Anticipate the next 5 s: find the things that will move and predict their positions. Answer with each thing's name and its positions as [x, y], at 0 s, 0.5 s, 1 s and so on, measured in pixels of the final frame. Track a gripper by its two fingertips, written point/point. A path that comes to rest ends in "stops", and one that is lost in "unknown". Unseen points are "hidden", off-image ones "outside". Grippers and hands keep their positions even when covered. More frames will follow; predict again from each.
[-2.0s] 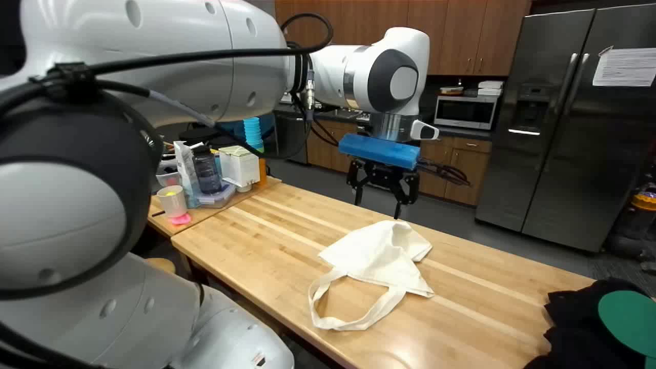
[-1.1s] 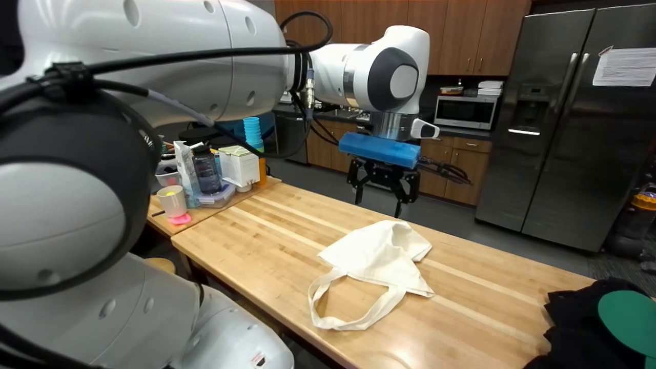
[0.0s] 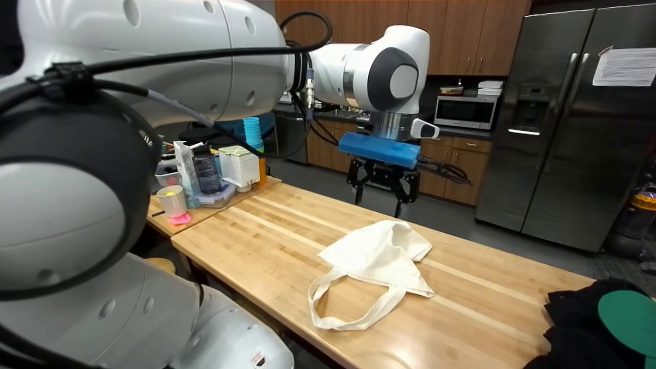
gripper: [396, 218]/[360, 206] [396, 218]/[360, 206] [396, 218]/[360, 206] [396, 218]/[360, 206] [395, 219]/[360, 207] [402, 221]/[368, 209] [414, 223]/[382, 210] [418, 226]/[387, 214] [409, 225]/[382, 214] [409, 239]/[383, 228] [410, 242]/[384, 230]

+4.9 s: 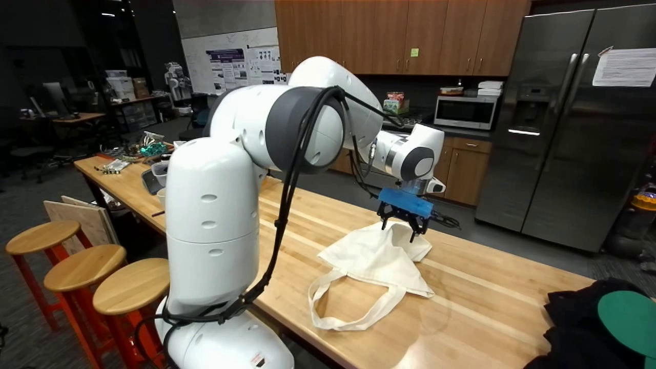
cream canvas tote bag: [375, 264] [375, 264] [375, 264] [375, 264] [375, 266] [384, 268] [395, 271] [410, 277] [411, 277] [382, 268] [343, 255]
gripper: [410, 242]/[384, 230] [410, 242]/[384, 230] [415, 243]/[388, 232] [407, 241]/[380, 231] [392, 245]/[372, 237] [394, 246]/[388, 244] [408, 247]/[407, 247] [426, 255]/[425, 255] [427, 257]/[426, 256] [398, 246]/[397, 245] [352, 235]/[351, 234]

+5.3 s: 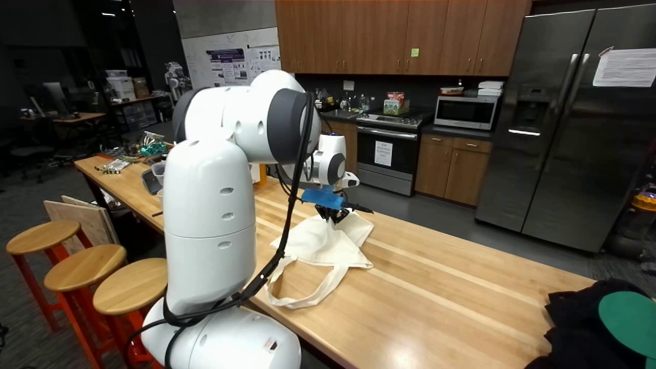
cream canvas tote bag: [322, 248] [300, 242] [293, 244] [295, 246] [299, 248] [312, 251] [329, 257] [350, 267] [369, 275] [388, 283] [400, 287]
gripper: [332, 230]/[332, 230] [308, 225]/[308, 225] [299, 229]/[299, 229] [301, 231]/[301, 231] [310, 237]/[309, 237] [324, 240]/[324, 240] [343, 247]/[343, 246] [364, 254]/[363, 253] [386, 262]/[386, 262] [404, 269]/[403, 268] [422, 280]/[421, 279]

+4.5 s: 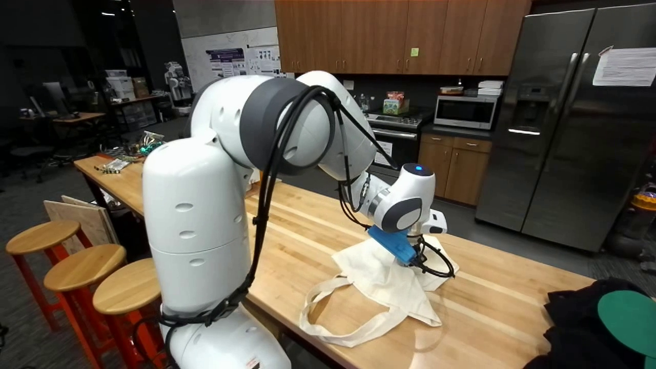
cream canvas tote bag: [387, 283] [399, 287] [411, 291] [411, 287] [402, 278] [389, 268] [372, 258] [351, 251] [330, 247] [310, 243] [296, 240]
gripper: [403, 268]/[402, 268] [421, 279]/[420, 278] [432, 282]/[431, 281] [429, 271]/[428, 270] [417, 253]/[417, 253] [404, 242]/[403, 241] [384, 233]/[383, 233] [359, 226]/[358, 226] [339, 231]/[338, 230] [319, 227]/[318, 227] [304, 226]/[303, 226]

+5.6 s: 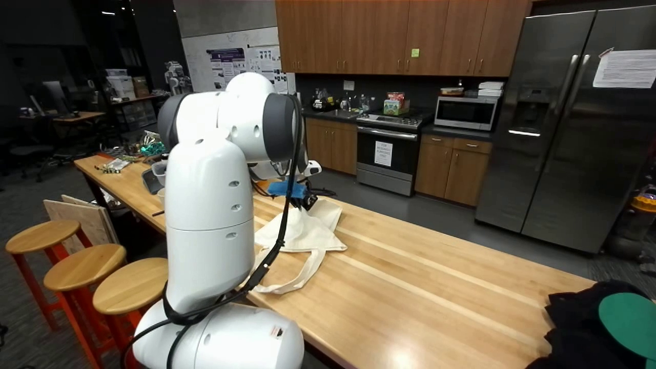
cream canvas tote bag: [295, 236] [308, 234] [313, 236] stops
gripper: [306, 217]/[306, 217] [318, 210]/[318, 210] [326, 217]/[325, 217] stops

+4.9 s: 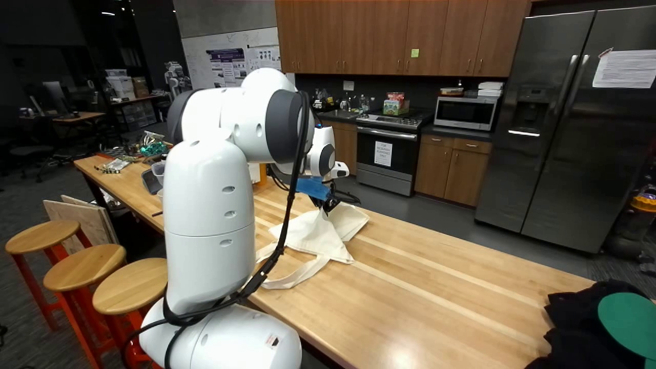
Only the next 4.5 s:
cream canvas tote bag: [314, 237] [314, 237] [314, 237] [314, 237] [314, 237] [314, 237] [314, 237] [318, 236] [322, 234] [328, 231]
gripper: [326, 217]/[325, 217] [326, 217]/[325, 217] [326, 217]/[325, 217] [326, 217]/[325, 217] [326, 217]/[325, 217] [326, 217]/[325, 217] [324, 217]/[323, 216] [327, 214]/[327, 213] [333, 211]/[332, 210] [337, 206]/[337, 206]

